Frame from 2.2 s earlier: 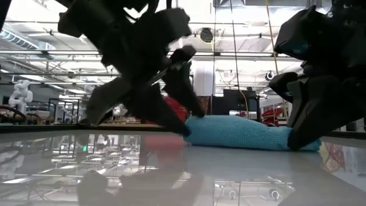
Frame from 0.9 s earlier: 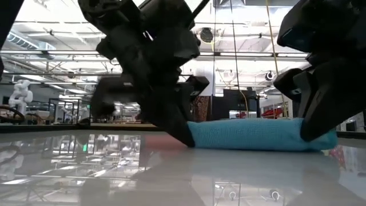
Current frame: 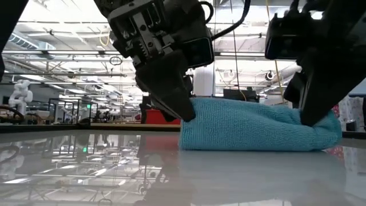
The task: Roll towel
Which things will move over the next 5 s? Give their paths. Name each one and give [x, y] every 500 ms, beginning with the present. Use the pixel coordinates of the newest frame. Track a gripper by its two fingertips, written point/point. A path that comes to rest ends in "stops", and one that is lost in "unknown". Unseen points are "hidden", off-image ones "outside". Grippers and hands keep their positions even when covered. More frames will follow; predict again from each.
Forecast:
blue towel: [257, 126] [258, 128] [259, 130] [258, 132] [249, 134] [240, 132] [242, 132] [246, 133] [252, 136] [263, 121] [264, 130]
robot's left gripper: [187, 121]/[187, 120] [180, 153]/[180, 153] [184, 151]/[184, 151] [187, 150]/[187, 150] [186, 155]/[185, 150] [197, 104]/[193, 100] [208, 97]/[197, 109] [211, 113]/[192, 139] [203, 136]/[197, 142] [203, 126]/[203, 125] [203, 130]/[203, 128]
robot's right gripper: [308, 125]/[307, 126] [318, 117]/[305, 126] [365, 109]/[319, 99] [330, 144]/[296, 117] [301, 151]/[277, 130] [289, 155]/[288, 154] [291, 146]/[290, 146] [294, 146]/[293, 146] [293, 146]/[293, 146] [307, 104]/[307, 105] [313, 134]/[313, 134]

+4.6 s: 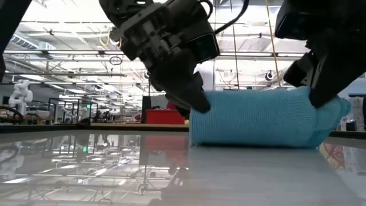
blue towel: [265, 118] [263, 133] [257, 132] [256, 132] [254, 132] [253, 133] [249, 127] [253, 126] [261, 127] [266, 127] [269, 129]
robot's left gripper: [206, 115]/[205, 114] [201, 138]/[201, 137] [193, 146]/[193, 145] [195, 146]/[196, 145] [195, 147]/[195, 146] [195, 147]/[195, 146] [200, 131]/[200, 123] [215, 91]/[206, 96] [224, 114]/[213, 131] [231, 105]/[214, 131] [222, 115]/[209, 134]
robot's right gripper: [312, 105]/[312, 105] [313, 138]/[312, 138] [333, 123]/[311, 126] [334, 130]/[305, 113] [311, 142]/[289, 117] [301, 145]/[284, 127] [295, 154]/[294, 153] [299, 130]/[299, 130] [303, 129]/[302, 129] [304, 128]/[304, 128] [302, 125]/[302, 125]

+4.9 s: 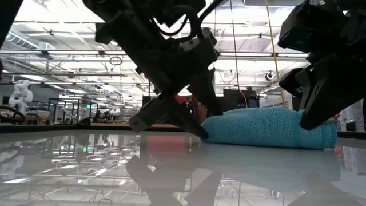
blue towel: [269, 129] [270, 131] [271, 132] [279, 131] [287, 129] [275, 130] [264, 128] [261, 127] [267, 130] [274, 130] [277, 129]
robot's left gripper: [222, 113]/[207, 134] [219, 137]/[209, 148] [194, 152]/[193, 152] [193, 133]/[192, 132] [211, 145]/[210, 144] [207, 131]/[207, 130] [210, 136]/[207, 128] [220, 100]/[208, 94] [232, 86]/[216, 105] [225, 96]/[204, 119] [228, 129]/[208, 155]
robot's right gripper: [302, 125]/[302, 125] [302, 124]/[302, 124] [319, 132]/[310, 131] [339, 100]/[304, 88] outside/[331, 88] [344, 161]/[309, 131] [304, 159]/[303, 158] [315, 149]/[314, 148] [334, 156]/[332, 156] [333, 143]/[331, 143] [324, 133]/[323, 133]

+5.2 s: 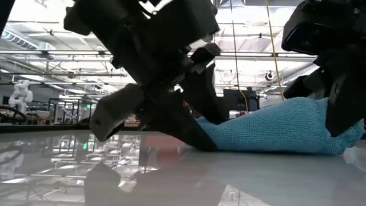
blue towel: [279, 130] [246, 127] [212, 124] [205, 124] [199, 124] [199, 125] [201, 126] [200, 127] [193, 126] [189, 123] [192, 124]
robot's left gripper: [226, 130]/[212, 152] [189, 159]/[188, 160] [179, 144]/[179, 144] [162, 136]/[161, 135] [164, 120]/[163, 119] [162, 136]/[162, 135] [169, 133]/[169, 133] [171, 133]/[171, 131] [182, 121]/[176, 107] [188, 87]/[176, 88] [170, 104]/[156, 119]
robot's right gripper: [323, 131]/[322, 131] [283, 123]/[283, 123] [235, 118]/[235, 117] [225, 119]/[224, 120] [240, 126]/[240, 128] [273, 115]/[258, 117] [258, 106]/[242, 91] [236, 134]/[226, 117] [230, 142]/[226, 136] [228, 146]/[227, 146] [233, 140]/[232, 141]

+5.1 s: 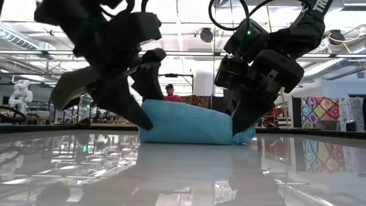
blue towel: [193, 125] [194, 125] [204, 126] [200, 126] [197, 125] [186, 126] [184, 124] [184, 124] [191, 129] [201, 129] [205, 128]
robot's left gripper: [168, 110]/[153, 125] [170, 123]/[156, 137] [171, 144]/[169, 145] [166, 140]/[165, 139] [167, 137]/[166, 135] [165, 135]/[165, 133] [163, 124]/[157, 115] [170, 90]/[161, 97] [165, 138]/[157, 142] [169, 99]/[162, 96] [149, 65]/[144, 63]
robot's right gripper: [233, 140]/[232, 141] [232, 138]/[232, 139] [235, 131]/[233, 134] [253, 90]/[238, 94] [241, 116]/[227, 101] [226, 138]/[220, 127] [222, 143]/[222, 143] [223, 145]/[223, 145] [223, 145]/[223, 145] [248, 97]/[240, 101] [282, 42]/[266, 52]

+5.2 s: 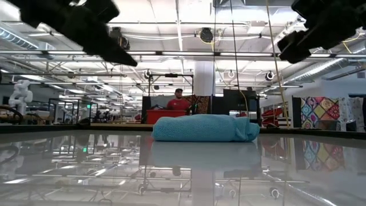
robot's left gripper: [141, 61]/[137, 58] [122, 72]/[120, 67] [116, 75]/[114, 71] [114, 80]/[112, 77] stops
robot's right gripper: [295, 47]/[279, 56] [301, 72]/[288, 78] [300, 76]/[292, 80] stops

